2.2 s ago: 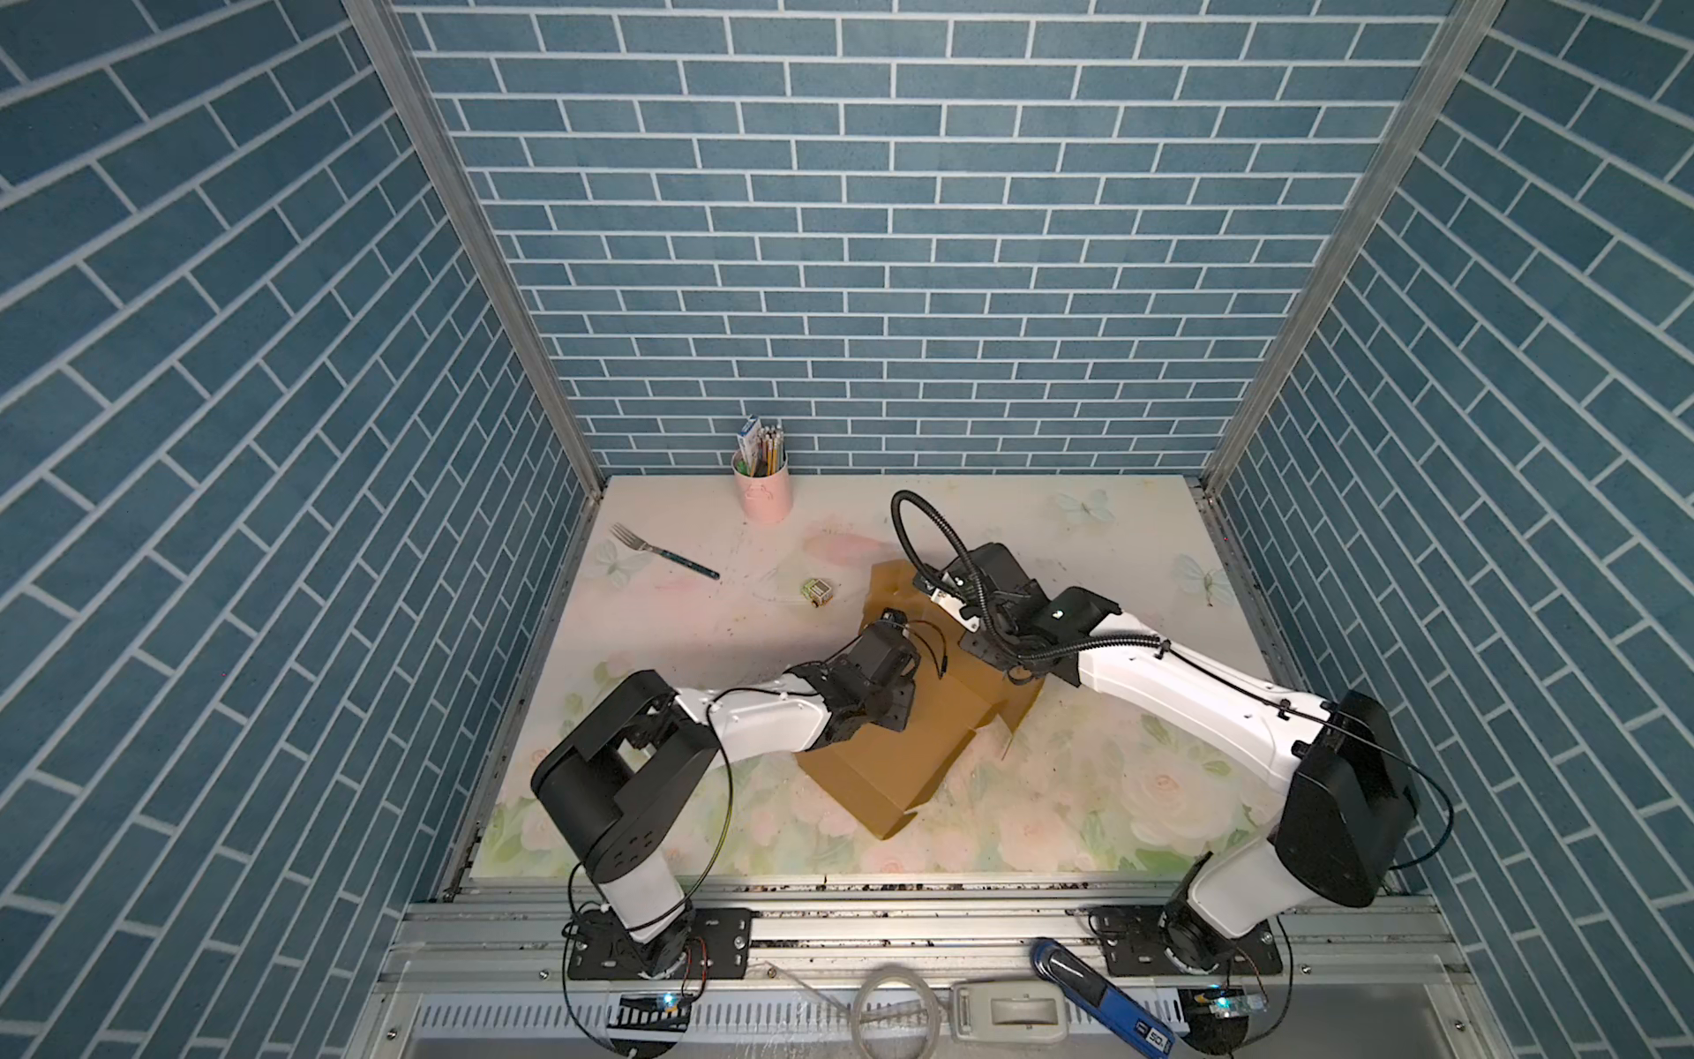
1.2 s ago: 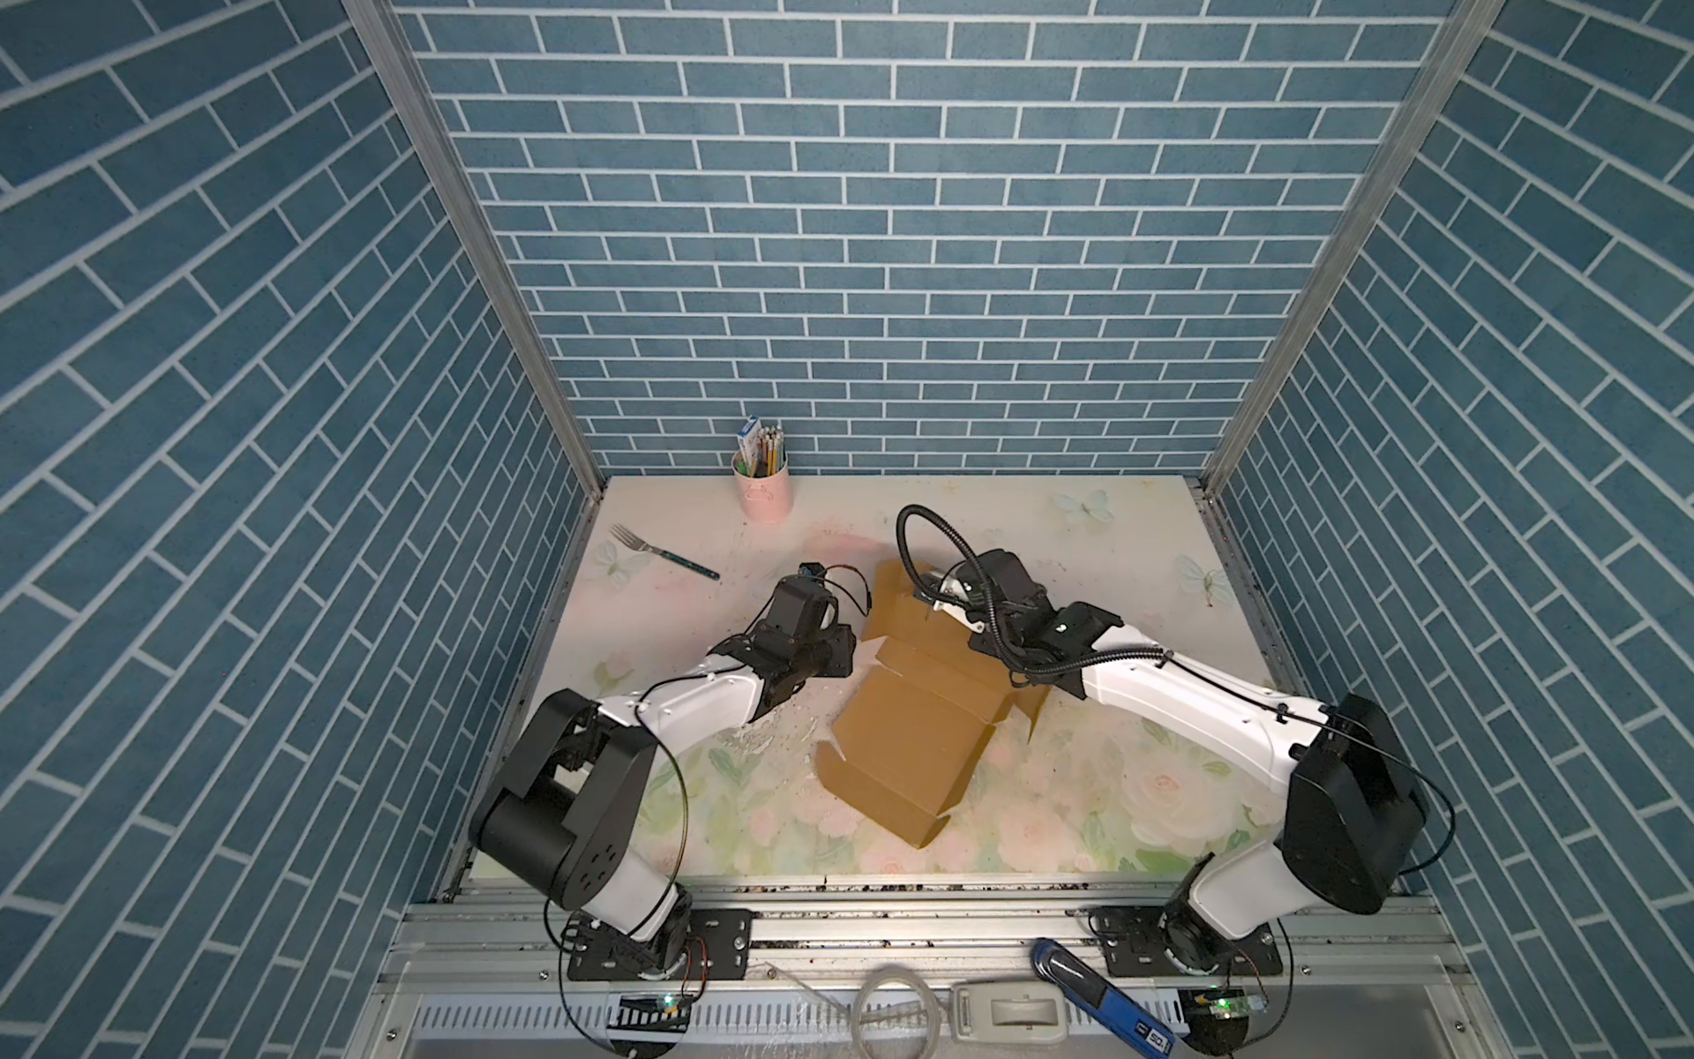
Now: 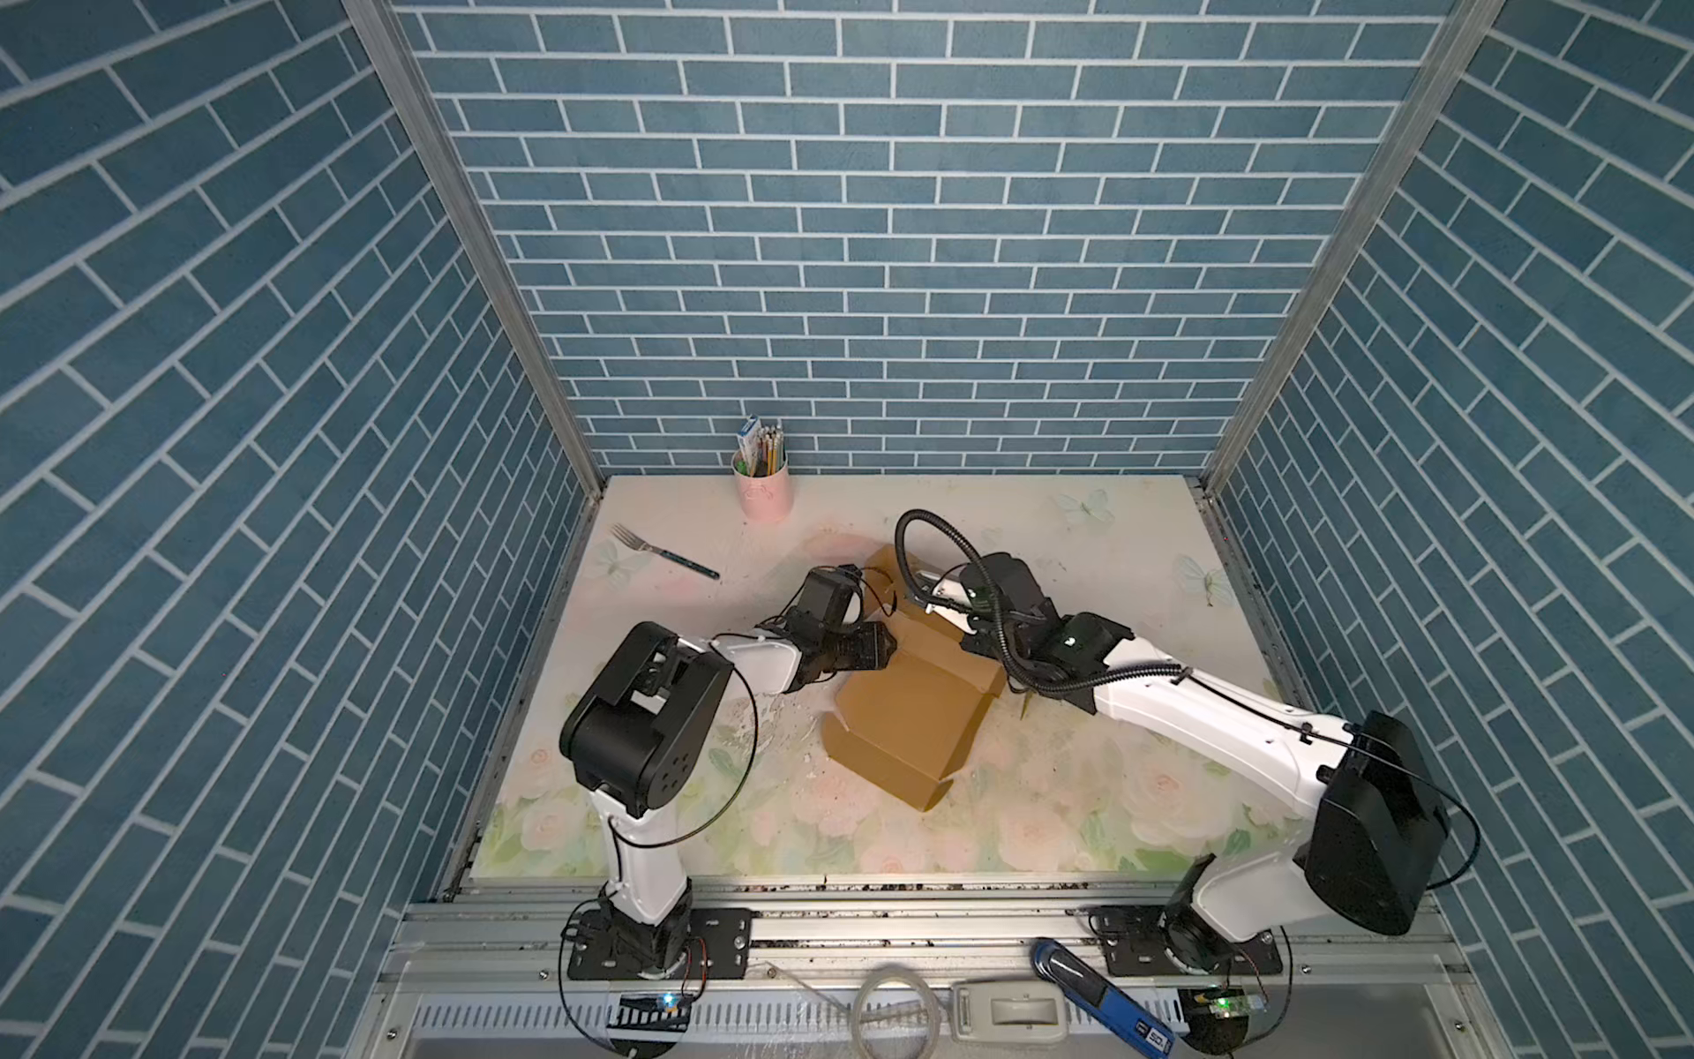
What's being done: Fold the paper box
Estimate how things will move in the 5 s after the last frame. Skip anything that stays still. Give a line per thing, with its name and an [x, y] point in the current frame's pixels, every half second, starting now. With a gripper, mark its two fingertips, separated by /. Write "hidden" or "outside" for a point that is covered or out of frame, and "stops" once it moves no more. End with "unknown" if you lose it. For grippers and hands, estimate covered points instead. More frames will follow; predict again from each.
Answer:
robot's right gripper: [978, 591]/[979, 589] [971, 592]/[972, 590] [966, 595]/[967, 593] [964, 596]/[965, 594] [960, 600]/[961, 598] [959, 604]/[960, 601] [957, 609]/[958, 607] stops

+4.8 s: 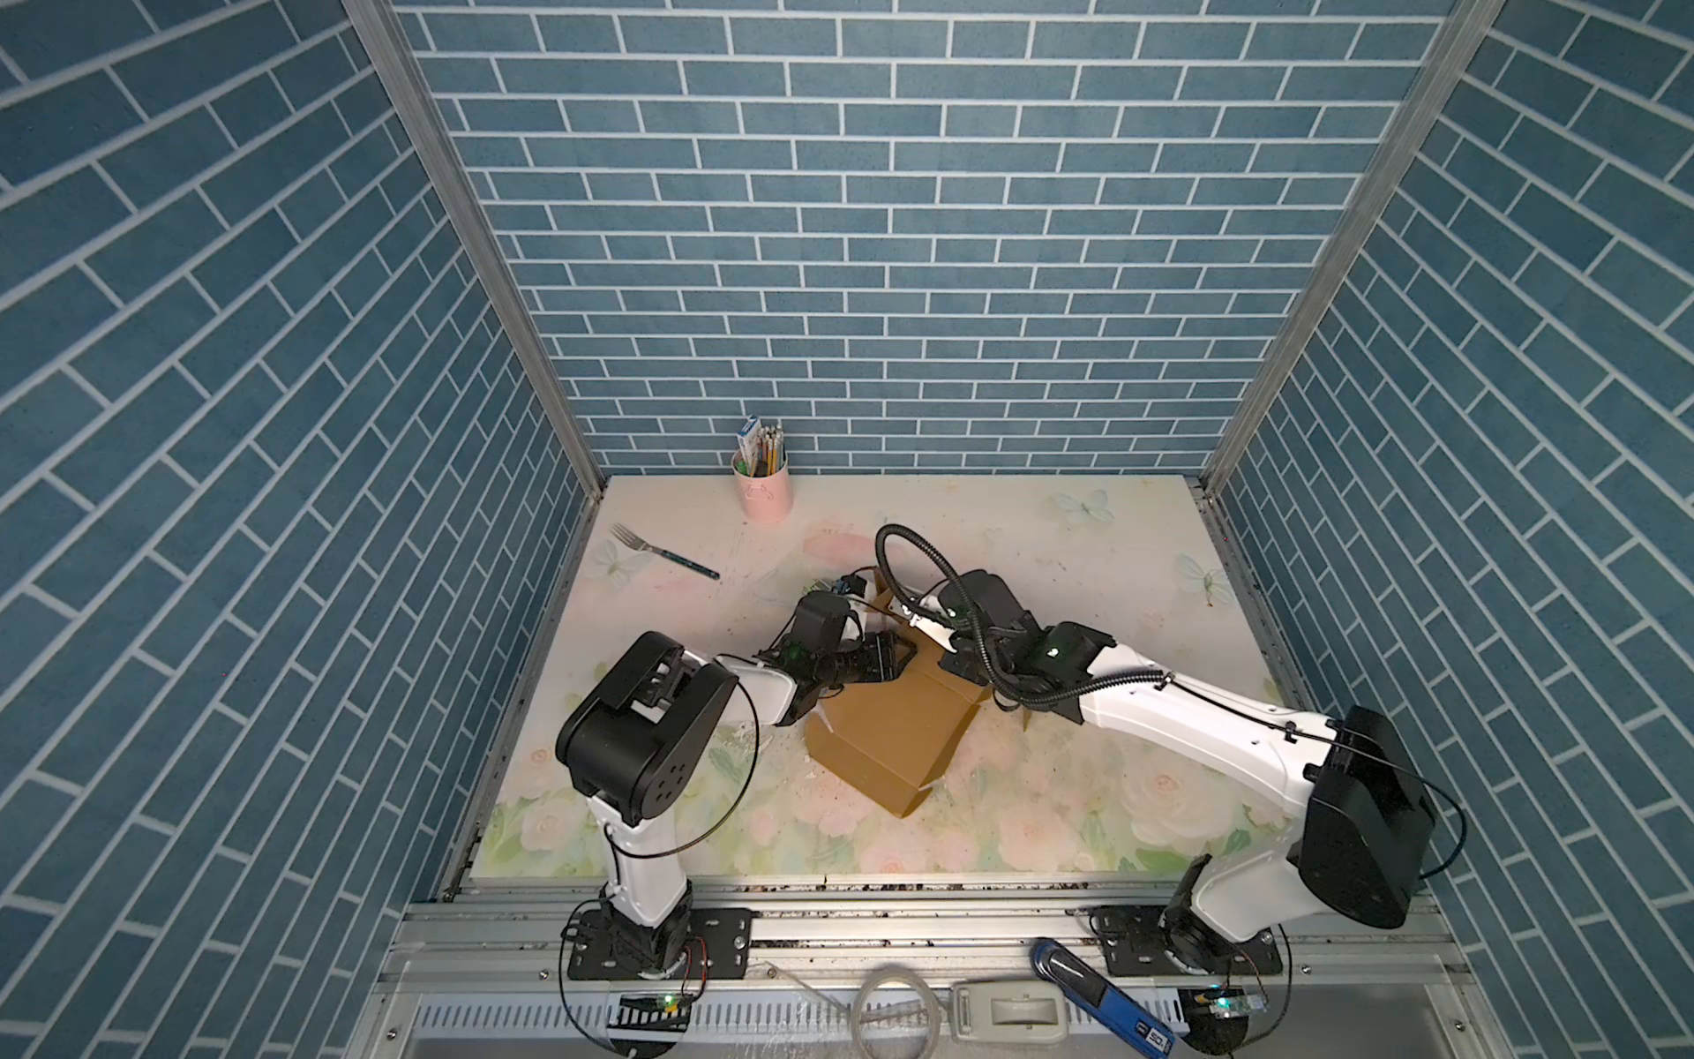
robot's left gripper: [892, 651]/[916, 649] [868, 639]/[893, 637] [837, 619]/[862, 616] [845, 626]/[871, 626] [870, 608]/[879, 609] [875, 607]/[878, 607] [881, 609]/[884, 609] [890, 612]/[893, 613] [896, 611]/[898, 611] [904, 606]/[906, 606] [922, 622]/[925, 623]
robot's right gripper: [954, 619]/[955, 617] [958, 618]/[959, 616] [960, 617]/[960, 615] [959, 617]/[960, 615] [963, 614]/[964, 612] [966, 611]/[968, 609] [971, 608]/[972, 607] [978, 605]/[979, 603] stops

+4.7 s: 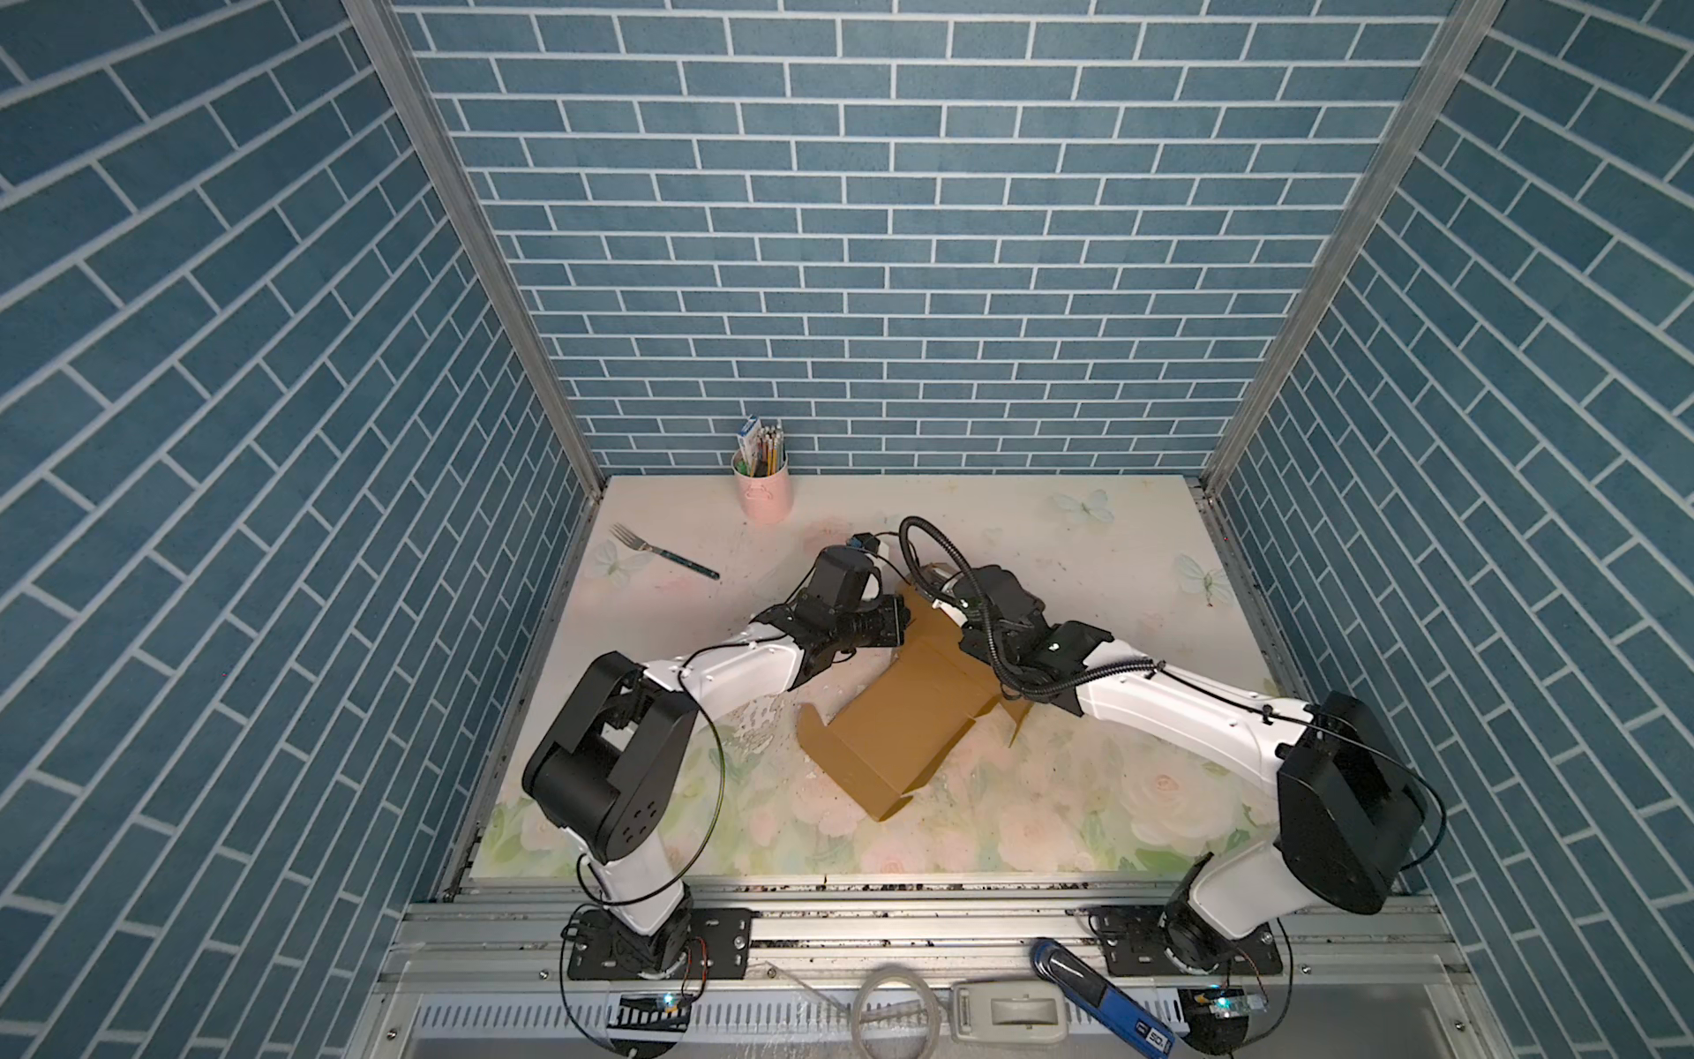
brown cardboard box: [916, 702] [910, 713] [905, 725] [902, 731] [900, 732] [898, 740] [902, 749] [915, 750] [923, 752] [932, 751] [933, 743]
robot's left gripper: [909, 615]/[911, 615] [926, 625]/[931, 625] [933, 633]/[946, 633] [896, 621]/[918, 622] [863, 603]/[884, 606] [833, 623]/[856, 623] [857, 629]/[877, 632] [866, 647]/[884, 652] [873, 654]/[892, 662] stops
robot's right gripper: [985, 601]/[987, 600] [989, 602]/[990, 600] [992, 612]/[993, 611] [984, 621]/[985, 620] [981, 623]/[981, 621] [973, 625]/[974, 622] [971, 626]/[971, 624] stops

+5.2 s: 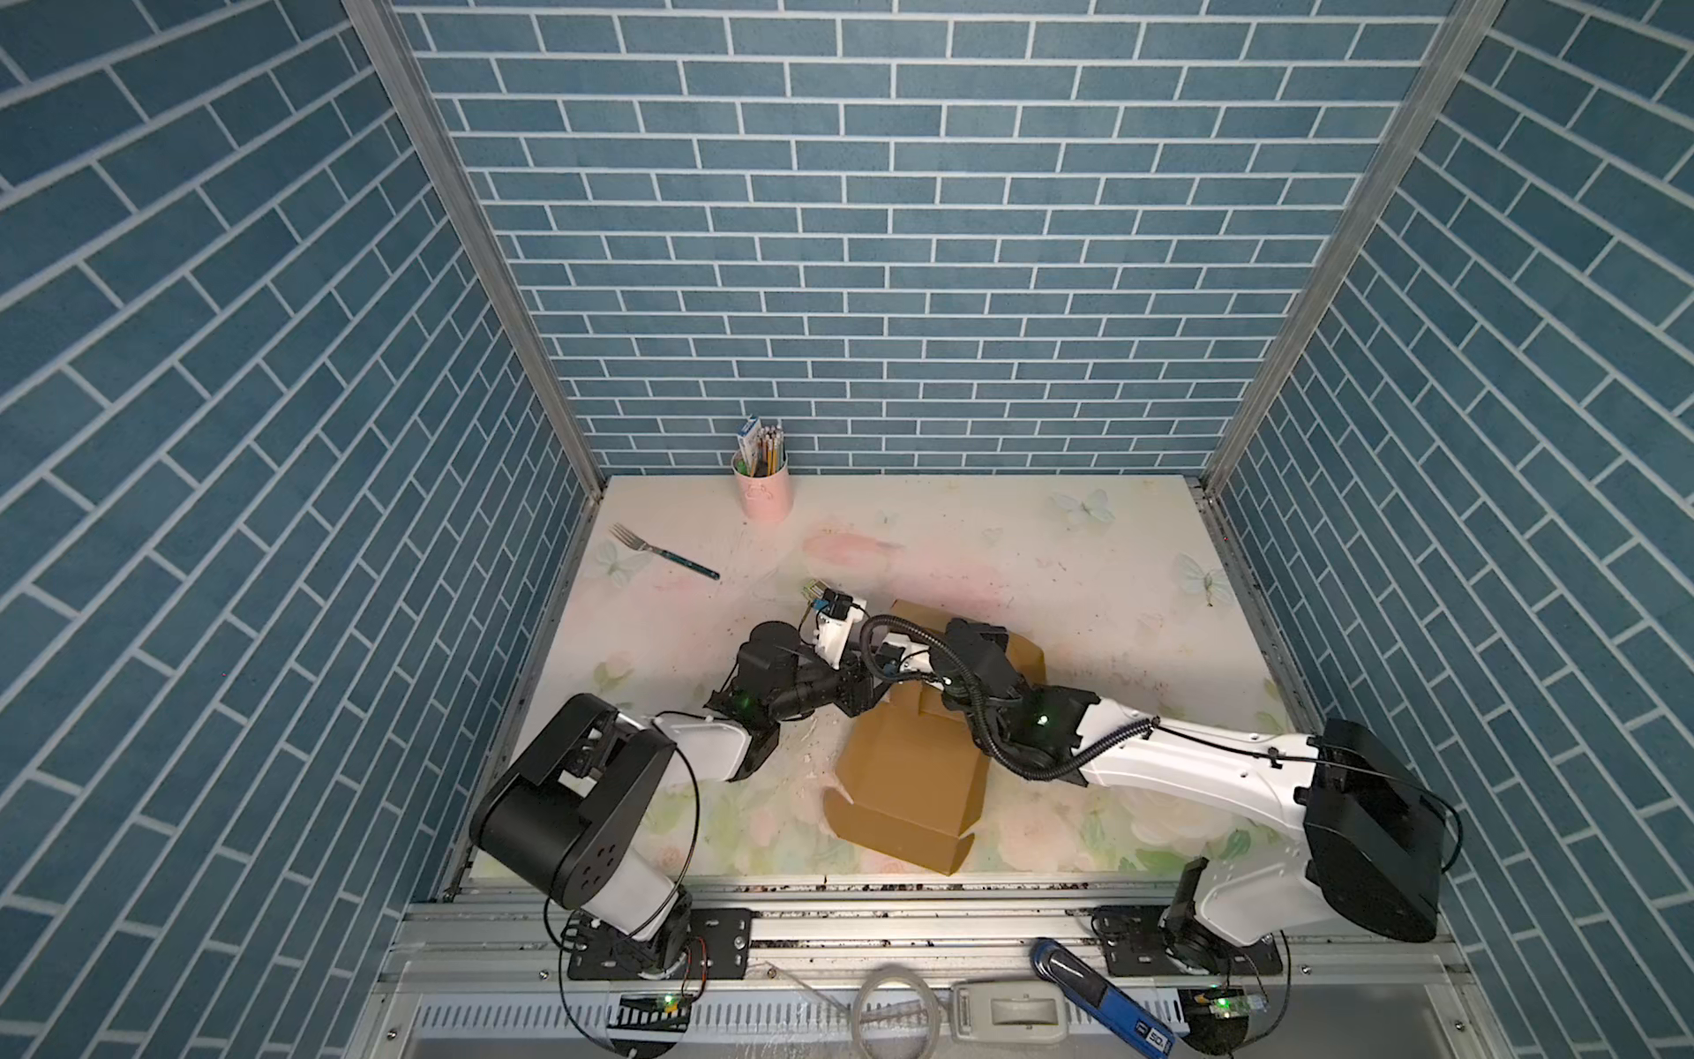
brown cardboard box: [929, 736] [927, 726] [923, 719] [920, 715] [917, 718] [917, 721] [918, 723] [915, 719] [904, 706] stops
robot's left gripper: [890, 655]/[907, 666] [896, 650]/[913, 661] [894, 641]/[914, 653] [894, 641]/[913, 652] [891, 642]/[912, 653] [890, 642]/[911, 653] [893, 640]/[898, 643] [888, 635]/[889, 635] [858, 634]/[860, 634] [843, 630]/[845, 631] [838, 630]/[840, 630]
robot's right gripper: [955, 623]/[955, 621] [955, 624]/[955, 622] [954, 623]/[954, 621] [952, 622]/[952, 620] [952, 627]/[952, 625] [950, 629]/[950, 627] [951, 627]/[951, 625] [946, 632]/[948, 621] [970, 621]/[997, 593] [1047, 637]/[1083, 626] [1021, 663]/[1050, 659]

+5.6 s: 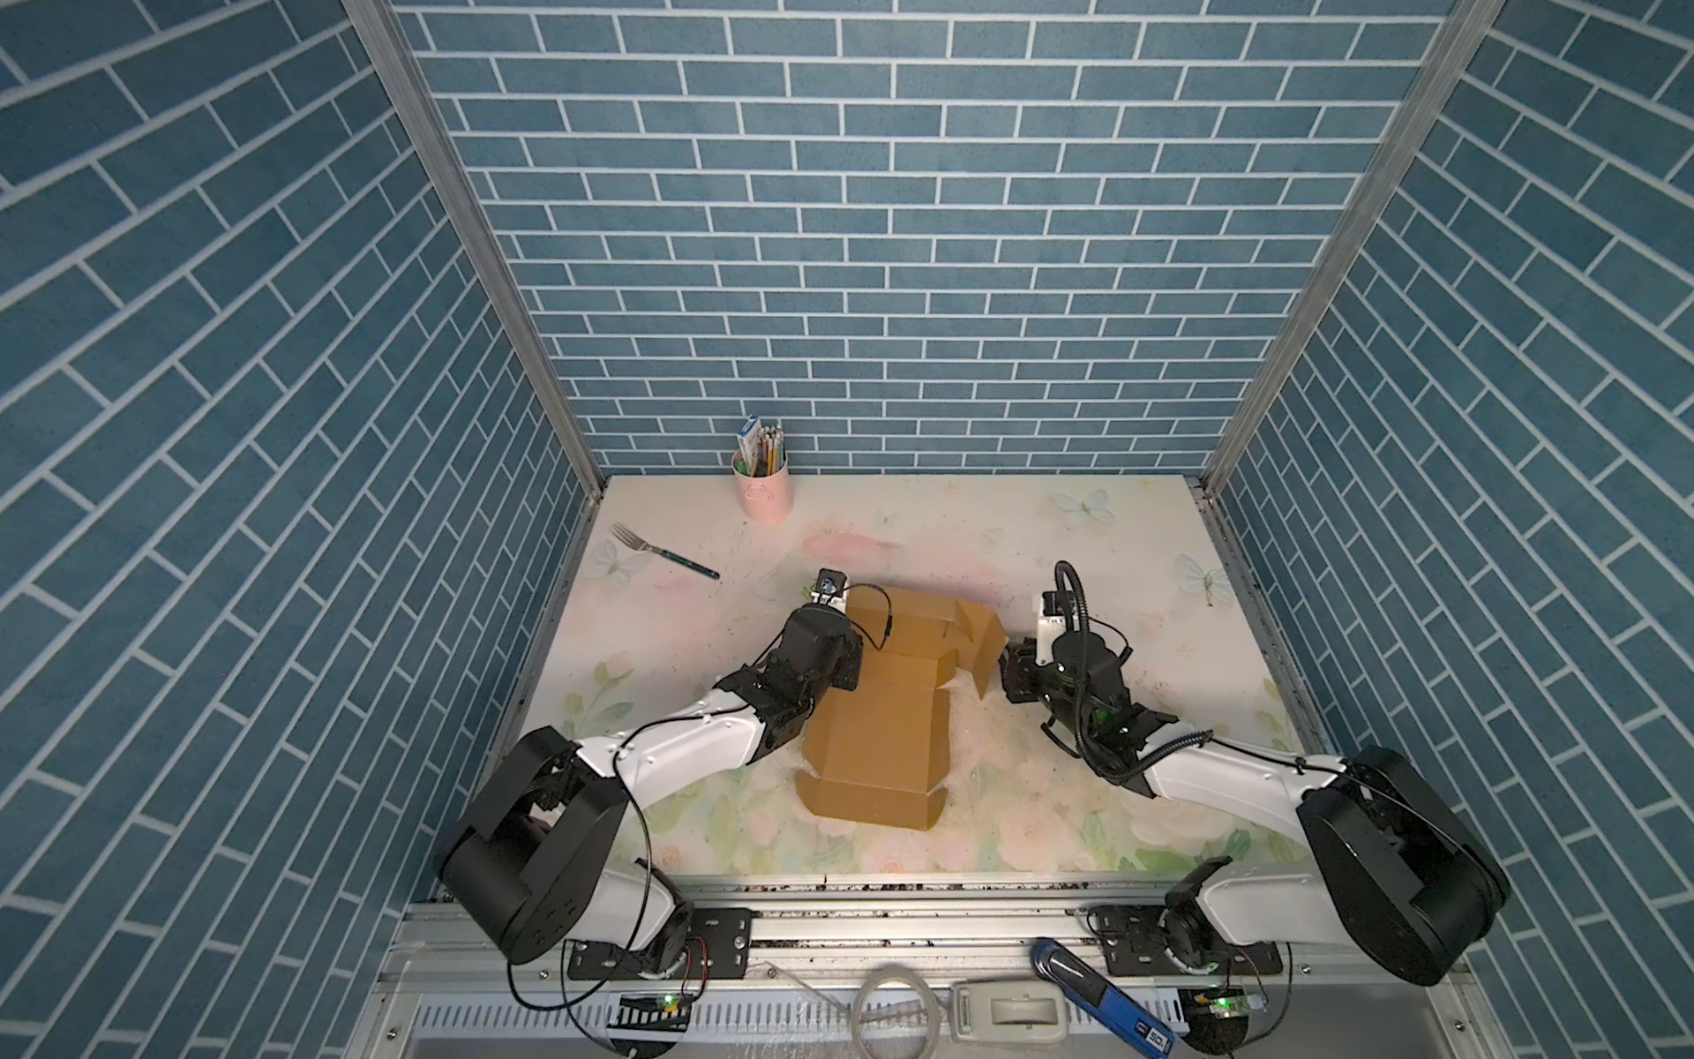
robot's left gripper: [841, 630]/[844, 631] [842, 632]/[846, 633] [839, 640]/[842, 641] [840, 637]/[843, 638] [845, 633]/[848, 633] [850, 625]/[853, 625] [841, 610]/[843, 610] [834, 598]/[836, 598] stops
robot's right gripper: [997, 644]/[1022, 643] [951, 640]/[973, 636] [951, 636]/[972, 631] [976, 657]/[996, 653] [969, 663]/[988, 658] [979, 650]/[996, 644] [992, 645]/[1009, 638] [1009, 595]/[1027, 590] [989, 620]/[1003, 616] [966, 602]/[976, 596] [947, 605]/[956, 598]

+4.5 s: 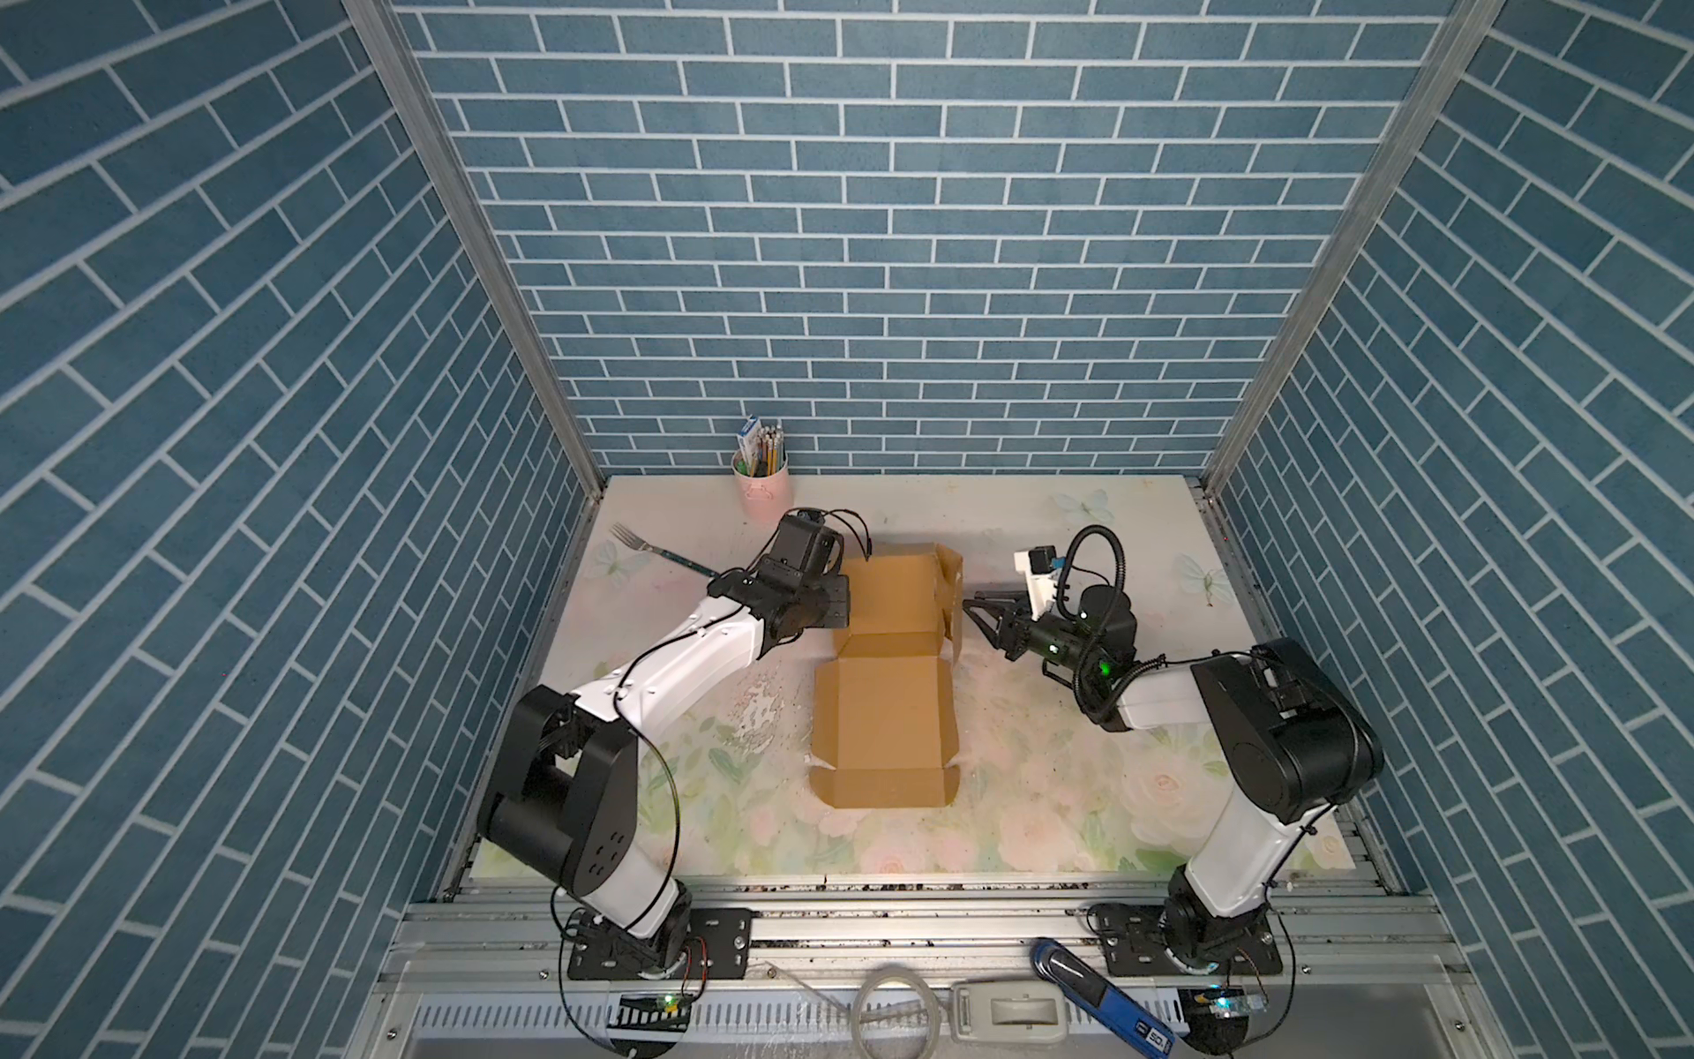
robot's right gripper: [966, 602]/[976, 596] [947, 605]/[956, 598] [938, 613]/[946, 604] [932, 617]/[943, 605] [926, 627]/[941, 614] [926, 610]/[946, 599] [939, 594]/[956, 589] [955, 590]/[961, 589] [959, 580]/[960, 580] [952, 574]/[954, 574] [946, 591]/[980, 584]

